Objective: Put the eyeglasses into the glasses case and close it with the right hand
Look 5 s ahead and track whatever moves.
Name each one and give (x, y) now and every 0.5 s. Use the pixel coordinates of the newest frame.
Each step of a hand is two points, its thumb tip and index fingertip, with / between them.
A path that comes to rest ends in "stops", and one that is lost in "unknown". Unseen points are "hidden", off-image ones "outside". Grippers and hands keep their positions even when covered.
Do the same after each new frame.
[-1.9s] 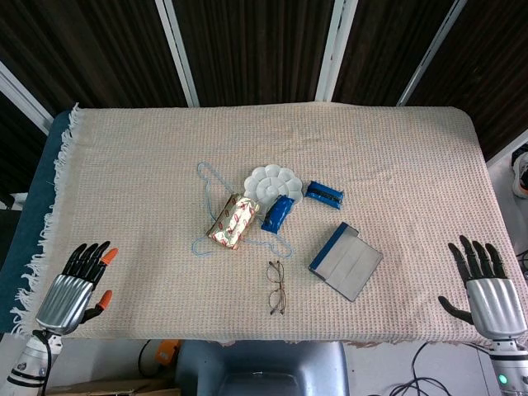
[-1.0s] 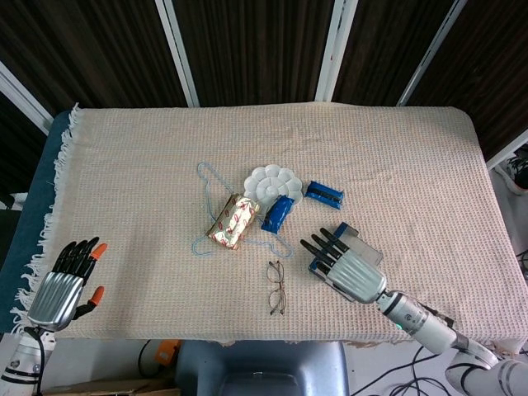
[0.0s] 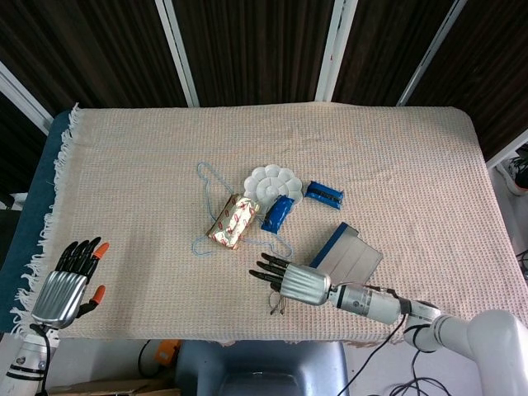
thin-framed eyeglasses: (276, 287) (276, 287) (278, 286) (277, 280) (311, 265) (337, 253) (332, 255) (337, 250) (340, 251) (336, 252) (336, 252)
right robot hand: (276, 286)/(271, 285) (275, 290)/(266, 288) (277, 289)/(271, 289) (276, 285)/(270, 286) (309, 271)/(302, 270) (337, 258)/(331, 257) (329, 261)/(323, 258) (334, 255)/(328, 252) (338, 256)/(332, 252) (332, 254)/(323, 249) (333, 251)/(321, 242)

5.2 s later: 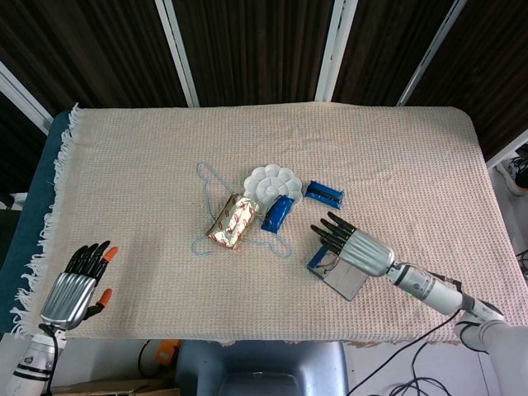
thin-framed eyeglasses: (336, 252) (336, 252) (332, 250) (332, 250) (332, 250) (332, 250) (332, 250) (330, 250) (328, 247) (325, 244) (324, 243)
blue folding glasses case: (343, 261) (343, 261) (342, 259) (341, 258) (341, 258) (341, 258) (341, 258) (340, 258) (337, 255) (332, 251) (331, 249)
right robot hand: (333, 250)/(320, 239) (327, 247)/(310, 236) (318, 243)/(297, 229) (323, 248)/(303, 233) (348, 265)/(338, 253) (369, 281)/(354, 259) (361, 276)/(347, 261) (360, 275)/(346, 260) (357, 273)/(345, 258) (351, 268)/(341, 254) (345, 266)/(335, 253)

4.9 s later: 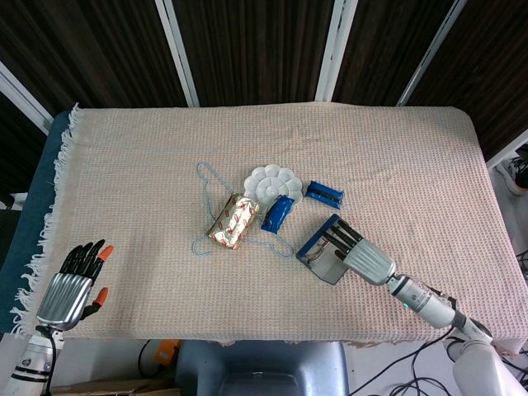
thin-framed eyeglasses: (324, 243) (323, 243) (322, 239) (323, 246) (328, 262) (330, 267) (328, 259) (331, 252) (334, 245) hidden hidden
blue folding glasses case: (331, 249) (331, 250) (328, 246) (329, 252) (332, 270) (334, 274) (331, 265) (332, 254) (338, 246) (344, 245) (346, 240)
left robot hand: (106, 288)/(111, 247) (106, 289)/(112, 247) (106, 289)/(113, 247) (106, 290)/(113, 247) (107, 290)/(113, 248) (108, 291)/(115, 249) (110, 291)/(117, 249) (111, 291)/(119, 250) stops
right robot hand: (345, 266)/(335, 252) (345, 268)/(335, 254) (343, 268)/(333, 254) (343, 275)/(333, 261) (346, 294)/(336, 280) (346, 297)/(336, 282) (335, 284)/(327, 268) (330, 267)/(323, 252) (333, 253)/(328, 236) (343, 243)/(340, 226) (347, 237)/(344, 224)

